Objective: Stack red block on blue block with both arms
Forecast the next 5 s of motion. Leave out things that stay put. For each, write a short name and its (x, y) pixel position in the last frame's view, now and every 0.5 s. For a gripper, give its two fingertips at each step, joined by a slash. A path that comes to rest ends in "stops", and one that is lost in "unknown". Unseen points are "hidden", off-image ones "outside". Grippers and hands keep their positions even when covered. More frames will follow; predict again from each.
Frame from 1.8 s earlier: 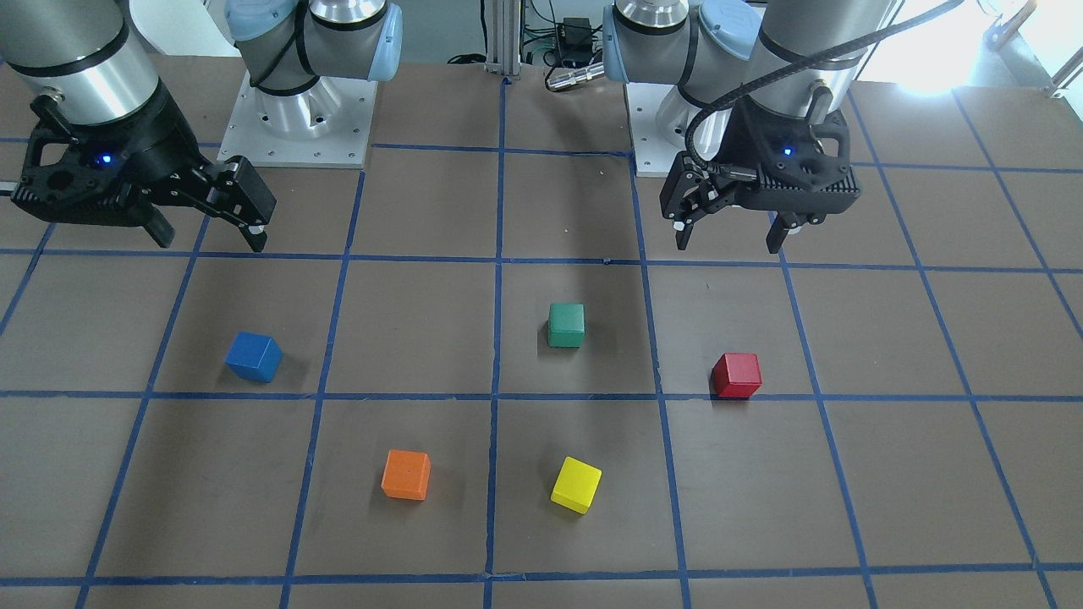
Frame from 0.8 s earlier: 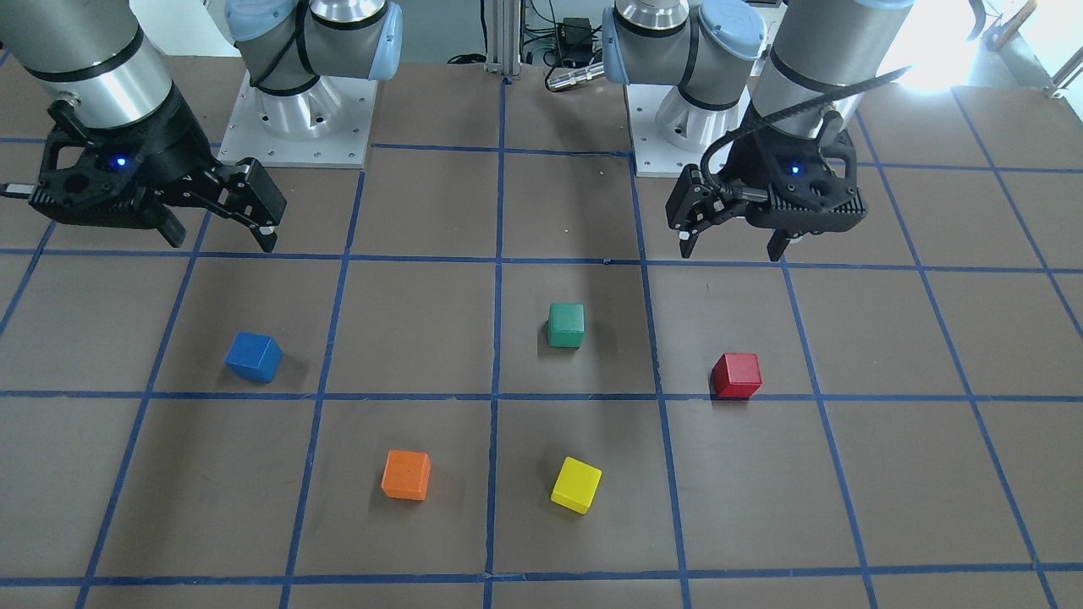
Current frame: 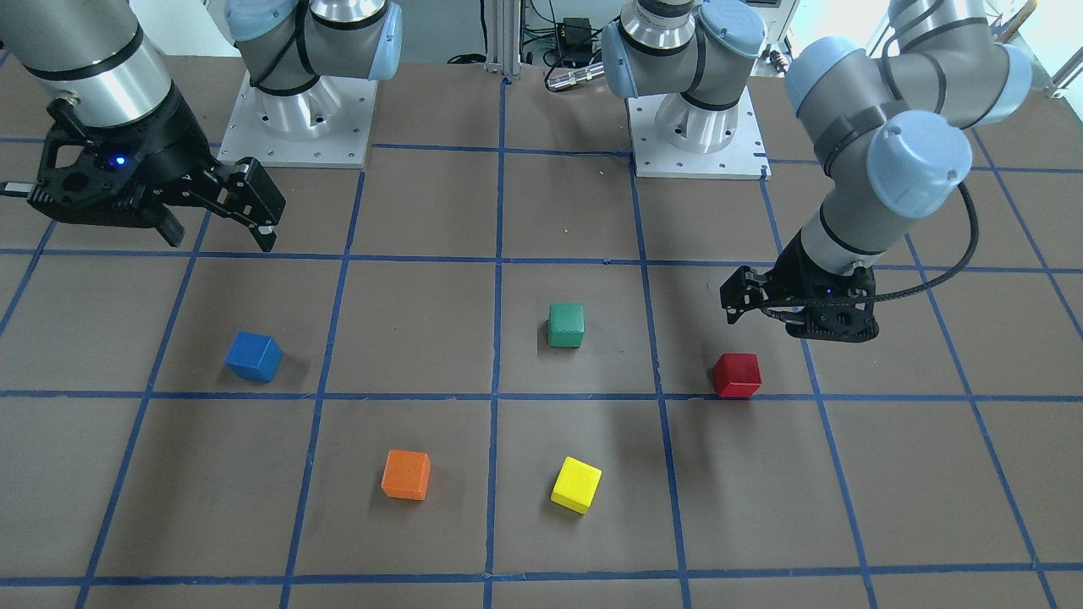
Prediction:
red block: (736, 376) (736, 376) (736, 376) (736, 377) (695, 379) (617, 374) (549, 356) (482, 339) (456, 333) stops
robot's left gripper: (795, 322)/(731, 318) (773, 351)/(715, 346) (764, 365)/(710, 360) (753, 372)/(720, 369) (731, 373)/(695, 370) (618, 365)/(578, 361) (514, 339)/(477, 335) (486, 329)/(451, 326) (473, 330)/(437, 326) (491, 327)/(430, 321) (596, 333)/(527, 331)
robot's right gripper: (268, 245)/(184, 240) (268, 245)/(184, 240) (267, 245)/(183, 241) (267, 245)/(183, 240) (265, 247)/(181, 242) (265, 247)/(180, 242) (264, 246)/(180, 242) (264, 246)/(179, 241) (264, 246)/(179, 241) (266, 247)/(182, 242) (310, 249)/(233, 241)

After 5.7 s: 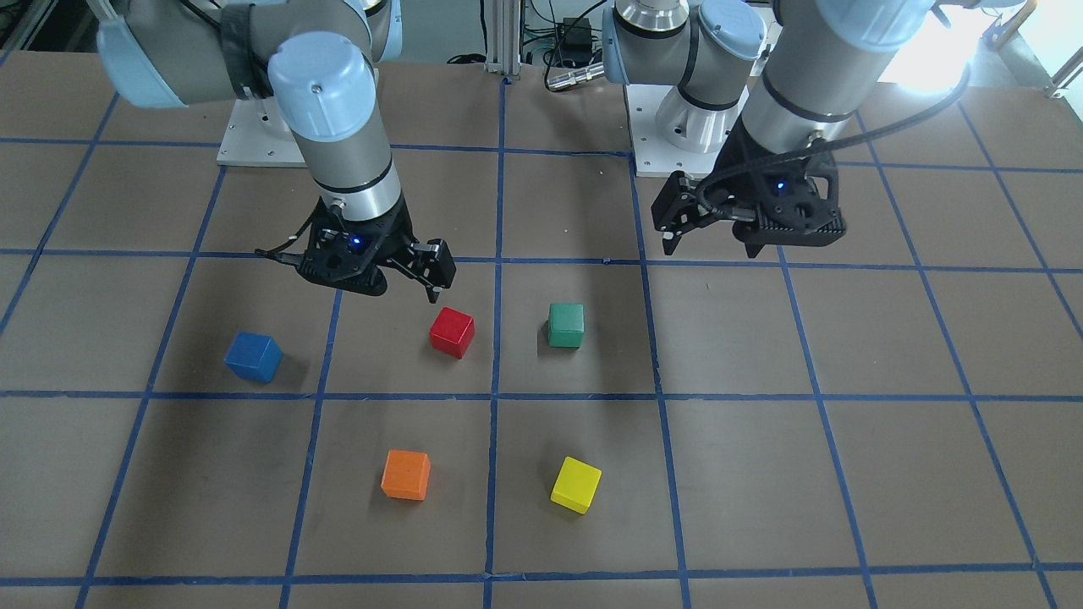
red block: (452, 332) (452, 332) (452, 332) (449, 334) (433, 335) (367, 332) (315, 332) (274, 334) (234, 335) stops
robot's left gripper: (744, 252)/(669, 250) (770, 229)/(694, 226) (769, 225)/(693, 222) (767, 228)/(692, 224) (767, 229)/(692, 225) (772, 244)/(696, 240) stops
robot's right gripper: (432, 296)/(368, 283) (454, 324)/(396, 306) (476, 331)/(421, 314) (477, 334)/(425, 318) (460, 336)/(428, 327) (404, 328)/(368, 319) (284, 337)/(245, 329) (242, 336)/(203, 330) (252, 335)/(214, 330) (258, 337)/(221, 332) (258, 342)/(221, 337)

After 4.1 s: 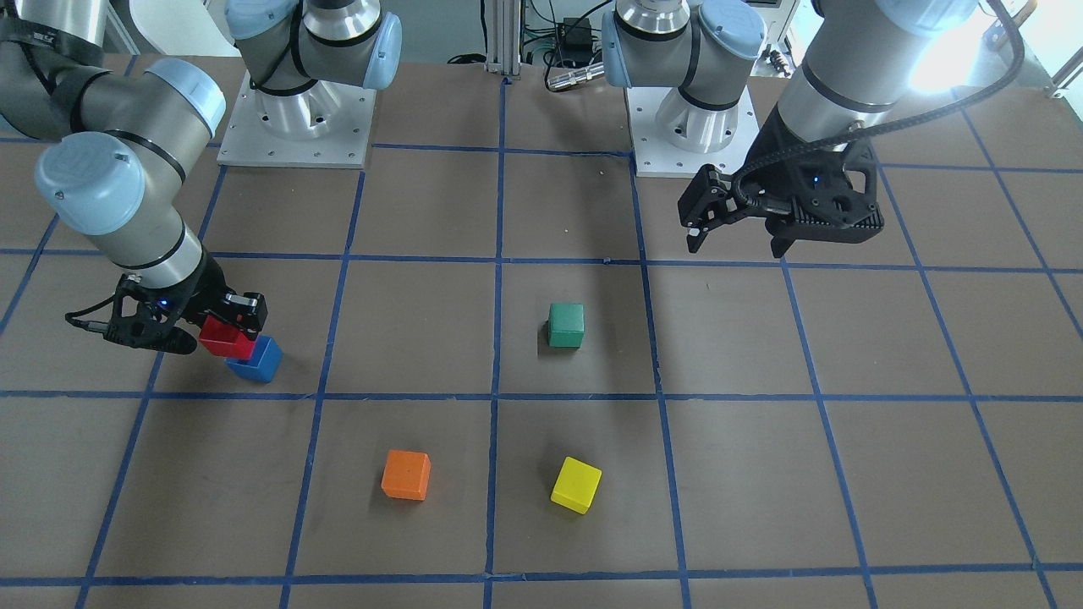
robot's left gripper: (770, 251)/(694, 247) (770, 252)/(694, 247) (769, 252)/(693, 247) (770, 252)/(694, 247) (771, 252)/(694, 248) (771, 253)/(694, 249) (772, 252)/(695, 247) (770, 240)/(691, 234) (778, 229)/(696, 224) (777, 237)/(696, 233) (764, 239)/(683, 234)
robot's right gripper: (253, 335)/(216, 330) (258, 337)/(221, 332) (258, 344)/(221, 339) (258, 349)/(221, 344) (261, 348)/(224, 343) (271, 345)/(211, 337) (248, 340)/(181, 331) (260, 276)/(180, 267) (305, 232)/(220, 223) (298, 245)/(210, 236) (310, 244)/(222, 233)

